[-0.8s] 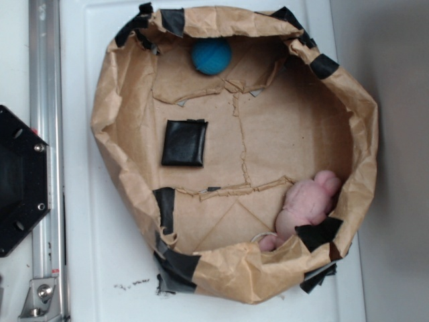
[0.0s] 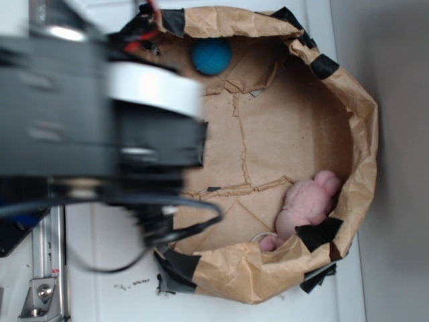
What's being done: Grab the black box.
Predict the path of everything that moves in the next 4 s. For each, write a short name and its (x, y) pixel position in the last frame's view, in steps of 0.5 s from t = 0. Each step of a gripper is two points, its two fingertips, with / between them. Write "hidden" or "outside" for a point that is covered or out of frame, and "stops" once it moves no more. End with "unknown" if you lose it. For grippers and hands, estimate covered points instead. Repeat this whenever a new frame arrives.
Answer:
black box: (184, 143) hidden (184, 143) (184, 143) (186, 143) (199, 139) hidden hidden hidden
robot's right gripper: (136, 115)/(147, 192) (181, 140)/(217, 192) (149, 117)/(198, 150) (133, 117)/(185, 143) (148, 116)/(199, 141) (180, 129)/(227, 153) (202, 136)/(241, 160) (193, 116)/(216, 146) (187, 87)/(192, 132)

